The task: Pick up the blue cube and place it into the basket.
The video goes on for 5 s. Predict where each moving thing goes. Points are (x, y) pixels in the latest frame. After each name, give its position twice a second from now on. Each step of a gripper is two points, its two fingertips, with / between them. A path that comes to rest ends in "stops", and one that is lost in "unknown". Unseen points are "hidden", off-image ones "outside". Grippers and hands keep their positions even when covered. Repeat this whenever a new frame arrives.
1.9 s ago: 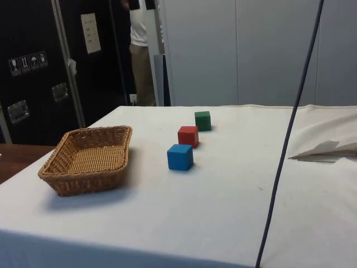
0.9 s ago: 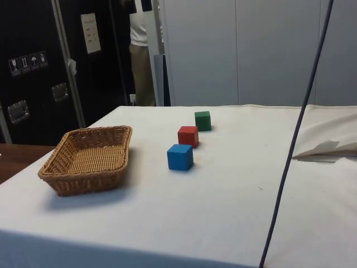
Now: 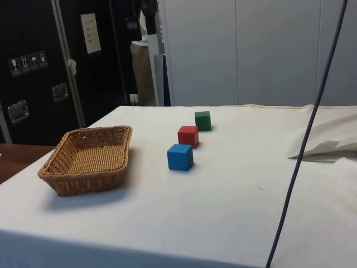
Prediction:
black two-finger gripper: (137, 40)/(152, 33) (147, 65)/(161, 57) (155, 89)/(168, 79) (156, 109)/(170, 99) (157, 129)/(172, 118) (163, 136)/(176, 124) (169, 142)/(181, 130) (172, 148)/(183, 135) (173, 155)/(185, 141) (175, 162)/(187, 147) (174, 166)/(186, 151)

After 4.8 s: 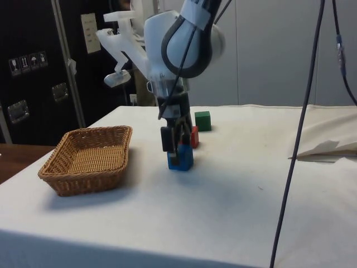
blue cube: (180, 157) (180, 157) (180, 157) (171, 143) (160, 125) (154, 108) (146, 95) (135, 86) (115, 94) (96, 102) (89, 115)
black two-finger gripper: (175, 165)/(186, 150) (173, 167)/(186, 152) (177, 166)/(184, 156) (166, 152)/(175, 142) (155, 133)/(164, 124) (149, 117)/(158, 109) (141, 104)/(150, 95) (130, 95)/(140, 87) (111, 102)/(121, 95) (91, 110)/(102, 102) (84, 123)/(95, 115)

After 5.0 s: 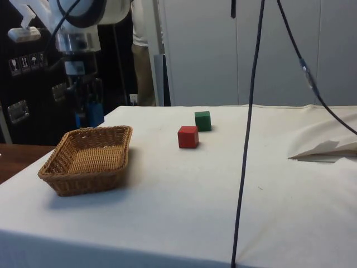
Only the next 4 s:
blue cube: (89, 115) (89, 128) (91, 141) (93, 151) stops
black two-finger gripper: (84, 123)/(95, 115) (84, 137)/(95, 127) (86, 150)/(97, 140) (88, 160)/(99, 150) (83, 161)/(104, 146) (77, 144)/(98, 131) (71, 126)/(93, 114) (65, 101)/(89, 92) (66, 81)/(90, 75)

